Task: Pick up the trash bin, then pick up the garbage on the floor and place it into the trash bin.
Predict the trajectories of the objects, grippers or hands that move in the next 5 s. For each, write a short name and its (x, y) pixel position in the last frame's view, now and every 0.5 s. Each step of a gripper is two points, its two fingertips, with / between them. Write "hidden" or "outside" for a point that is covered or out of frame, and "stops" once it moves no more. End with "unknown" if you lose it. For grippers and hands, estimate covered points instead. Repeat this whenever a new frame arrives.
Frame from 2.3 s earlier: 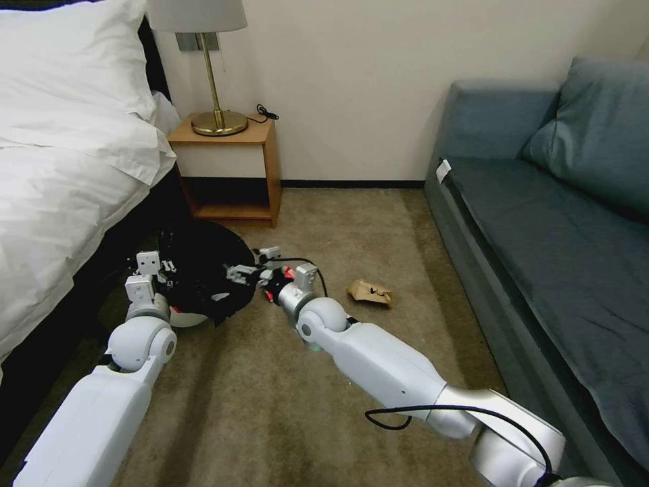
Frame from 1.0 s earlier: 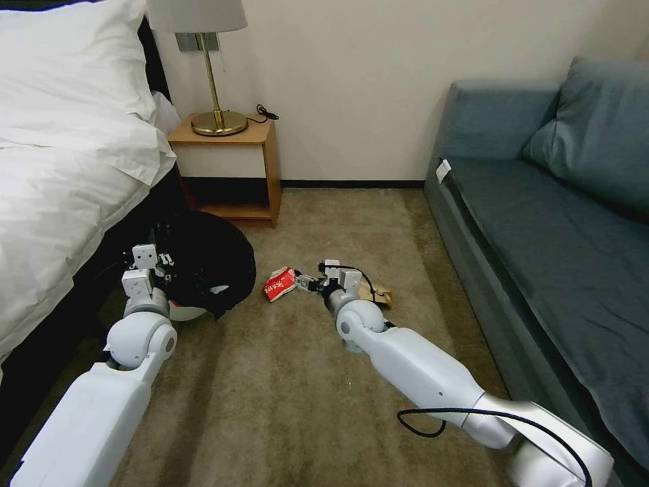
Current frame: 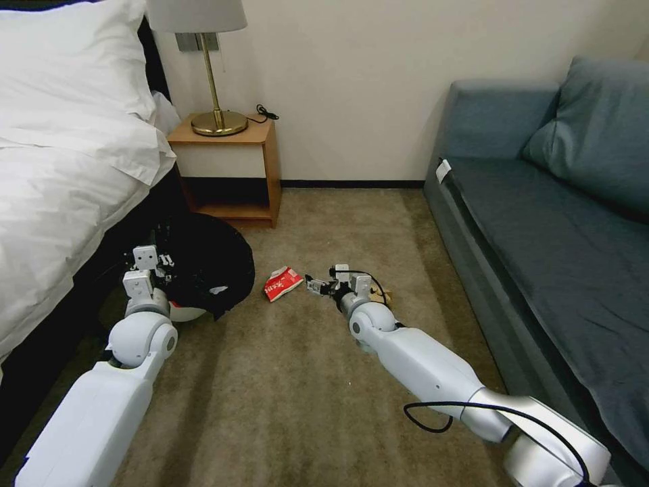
crumpled brown paper bag: (370, 293) (370, 295) (370, 296) (372, 304) (373, 310) hidden hidden hidden (377, 364) (381, 376) (386, 393)
red and white wrapper: (283, 284) (282, 286) (282, 287) (282, 294) (280, 300) (279, 309) (278, 318) (277, 330) (276, 342) (274, 359) (272, 375)
robot's left gripper: (158, 248)/(161, 247) (160, 248)/(163, 248) (160, 245)/(163, 244) (162, 244)/(165, 244) (162, 247)/(165, 246) (161, 248)/(164, 247) (161, 249)/(164, 248) (162, 248)/(165, 248) (170, 246)/(173, 246) (168, 252)/(171, 252) (164, 260)/(166, 259)
robot's right gripper: (336, 276)/(307, 276) (332, 275)/(303, 276) (332, 272)/(303, 274) (332, 272)/(303, 274) (332, 274)/(303, 276) (330, 274)/(302, 276) (331, 276)/(302, 278) (331, 278)/(303, 280) (331, 279)/(303, 281) (336, 286)/(308, 288) (340, 287)/(312, 291)

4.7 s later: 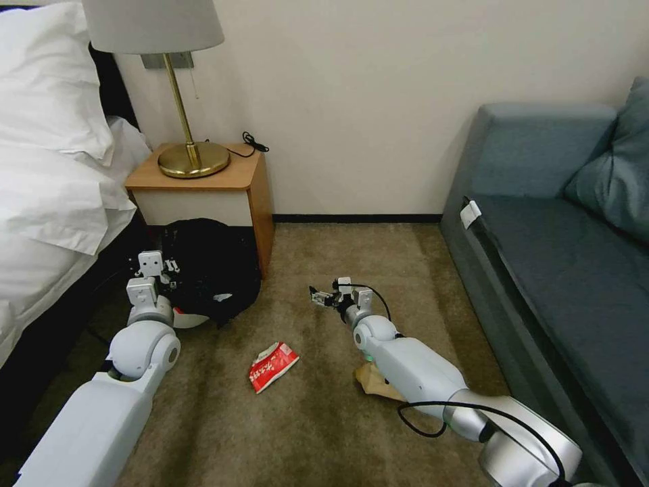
white trash bin with black liner: (208, 274) (206, 282) (207, 287) (203, 295) (203, 290) (205, 295) (206, 302) (207, 310) (207, 311) (209, 310) (213, 304)
crumpled brown paper bag: (383, 384) (387, 399) (388, 401) (388, 401) (388, 401) (388, 401) (386, 402) (384, 404) (386, 402) (392, 401) (367, 324)
red and white wrapper: (273, 366) (272, 381) stops
robot's left gripper: (164, 253)/(167, 253) (162, 261)/(165, 261) (164, 266)/(166, 266) (157, 274)/(160, 274) (161, 267)/(163, 267) (165, 273)/(168, 273) (166, 282)/(169, 282) (164, 291)/(167, 291) (164, 290)/(167, 290) (166, 288)/(169, 288) (172, 281)/(174, 281)
robot's right gripper: (339, 285)/(311, 288) (343, 290)/(315, 294) (361, 296)/(334, 302) (395, 310)/(367, 319) (405, 337)/(376, 350) (438, 384)/(409, 401) (413, 394)/(385, 412) (399, 391)/(373, 409) (392, 395)/(379, 404) (388, 397)/(388, 397) (368, 318)/(368, 318)

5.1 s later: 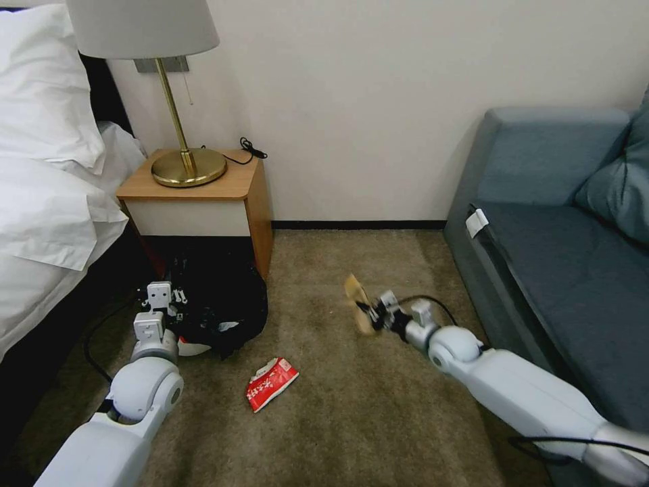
white trash bin with black liner: (214, 302) (216, 299) (221, 297) (225, 300) (227, 303) (225, 303) (223, 303) (222, 303) (219, 303) (214, 303) (211, 307)
crumpled brown paper bag: (360, 304) (306, 249) (237, 241) (215, 258) (201, 277) (205, 282) (210, 287) (228, 295) (224, 308) (215, 314) (211, 318)
robot's right gripper: (358, 303)/(358, 304) (299, 245)/(298, 245) (231, 242)/(231, 242) (205, 255)/(204, 255) (211, 259)/(197, 270) (225, 262)/(198, 286) (230, 255)/(205, 279) (245, 261)/(224, 290) (237, 261)/(219, 292) (305, 259)/(279, 275) (310, 339)/(286, 356)

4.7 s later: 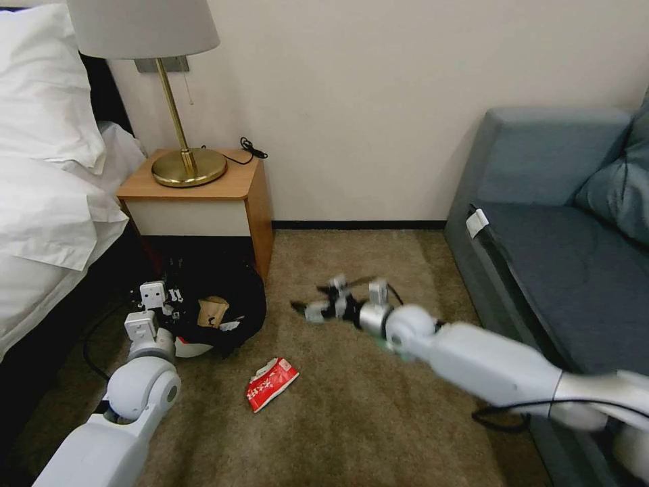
white trash bin with black liner: (212, 303) (211, 309) (215, 307) (216, 308) (217, 310) stops
crumpled brown paper bag: (212, 315) (211, 320) (214, 317) (216, 318) (217, 321) (218, 323) stops
red and white wrapper: (272, 384) (272, 384) (272, 384) (271, 383) (274, 380) (281, 375) (285, 372) (290, 368) (294, 365) (294, 363) (280, 361)
robot's left gripper: (169, 281)/(172, 281) (168, 287)/(171, 287) (172, 284)/(175, 284) (174, 286)/(177, 285) (174, 293)/(177, 293) (175, 292)/(178, 292) (173, 289)/(176, 289) (175, 293)/(178, 292) stops
robot's right gripper: (318, 292)/(293, 307) (290, 355)/(265, 374) (263, 370)/(239, 392) (251, 376)/(228, 400) (266, 370)/(246, 397) (270, 370)/(251, 396) (277, 377)/(258, 404) (291, 375)/(274, 401) (304, 377)/(292, 394) (301, 381)/(296, 387) (272, 375)/(272, 375)

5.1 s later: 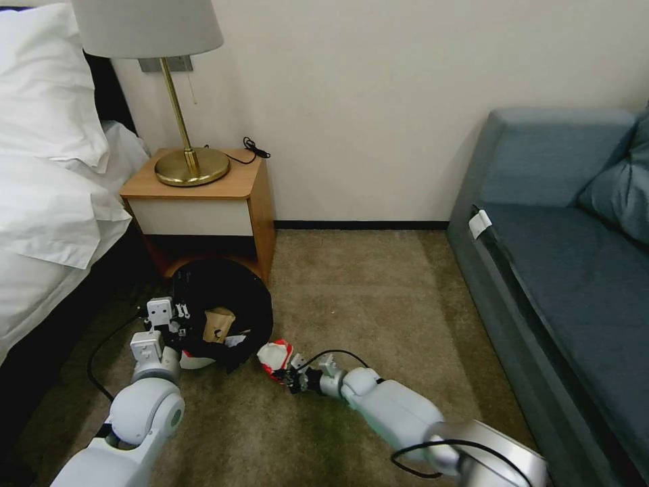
white trash bin with black liner: (218, 315) (220, 310) (220, 309) (221, 306) (221, 303) (223, 305) (226, 310) (230, 300) (220, 312) (207, 321) (202, 323)
crumpled brown paper bag: (218, 326) (220, 322) (218, 321) (220, 318) (221, 315) (223, 317) (227, 320) (234, 306) (229, 316) (217, 326) hidden
red and white wrapper: (277, 361) (296, 349) (321, 301) (274, 270) (226, 238) (213, 270) (229, 324) (238, 309) (233, 319) (216, 329) (211, 329)
robot's left gripper: (177, 295)/(179, 294) (179, 288)/(182, 288) (179, 288)/(182, 288) (180, 286)/(183, 285) (181, 281)/(183, 281) (182, 284)/(185, 283) (184, 288)/(187, 288) (186, 281)/(189, 280) (170, 312)/(171, 311) (167, 313)/(169, 311) (151, 330)/(163, 321)
robot's right gripper: (272, 374)/(272, 374) (296, 357)/(296, 357) (317, 316)/(317, 316) (299, 249)/(299, 249) (221, 253)/(221, 253) (216, 277)/(212, 280) (228, 275)/(209, 288) (281, 218)/(255, 224) (328, 215)/(305, 215) (324, 220)/(302, 220) (321, 224)/(299, 223)

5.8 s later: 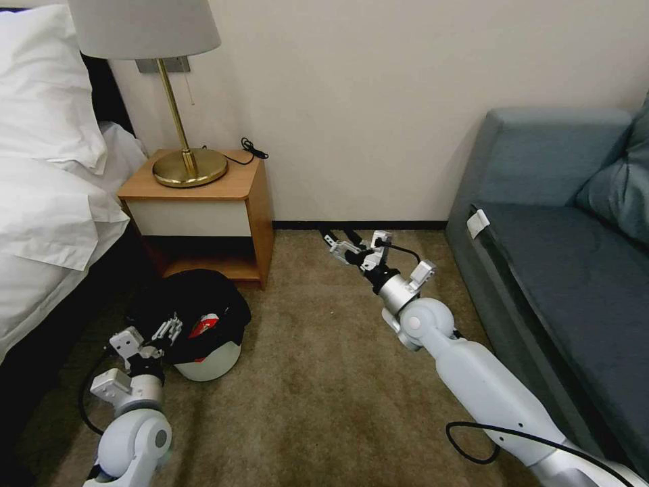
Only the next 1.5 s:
robot's left gripper: (135, 328)/(174, 307) (116, 307)/(167, 292) (92, 293)/(149, 278) (92, 293)/(149, 279)
robot's right gripper: (345, 229)/(322, 228) (396, 252)/(367, 247) (418, 254)/(387, 250) (417, 254)/(386, 249)

